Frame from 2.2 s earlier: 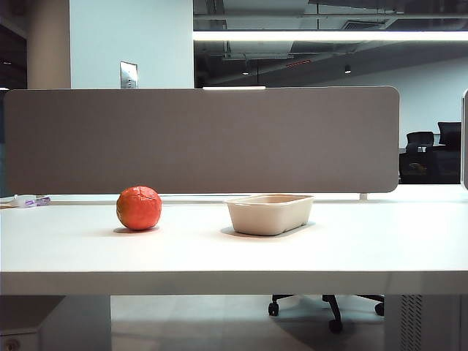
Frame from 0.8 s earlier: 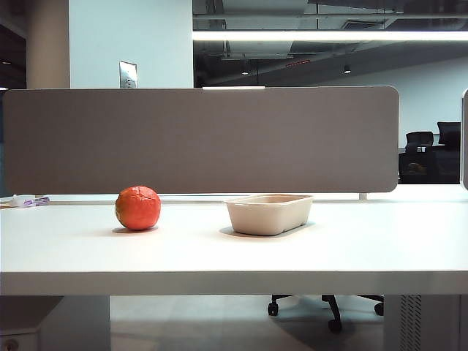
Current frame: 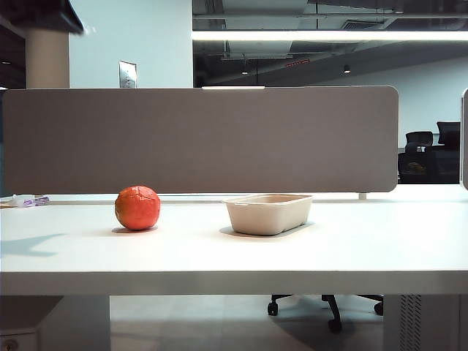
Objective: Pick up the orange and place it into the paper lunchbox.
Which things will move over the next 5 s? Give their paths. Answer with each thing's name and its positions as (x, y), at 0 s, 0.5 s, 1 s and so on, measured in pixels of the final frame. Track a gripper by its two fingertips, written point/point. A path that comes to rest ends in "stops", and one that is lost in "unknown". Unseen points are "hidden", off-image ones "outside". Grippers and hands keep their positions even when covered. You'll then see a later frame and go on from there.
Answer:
reddish orange: (138, 208) (138, 208) (138, 208) (138, 208) (142, 208) (146, 200) (167, 151) (263, 123) (271, 168) (264, 204) (264, 205)
robot's left gripper: (78, 32)/(80, 31) (97, 88)/(141, 71) (124, 148)/(162, 141) (134, 186)/(171, 181) (134, 214)/(172, 209) (140, 214)/(169, 210) (167, 156)/(192, 146) (260, 136)/(291, 123) (265, 173)/(298, 165) (260, 181)/(302, 172) (246, 112)/(246, 112)

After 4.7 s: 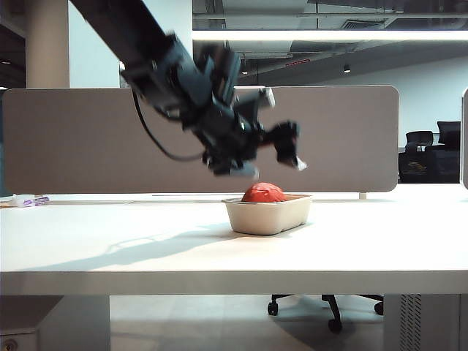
robot's left gripper: (258, 170)/(297, 162) (222, 131)/(225, 130) (147, 69)/(149, 69) (110, 71)/(112, 70) outside outside outside outside stops
robot's right gripper: outside outside outside (405, 14)/(405, 14) (404, 14)/(404, 14) (404, 14)/(404, 14) (404, 13)/(404, 13) (404, 14)/(404, 14) (406, 14)/(406, 14) outside outside

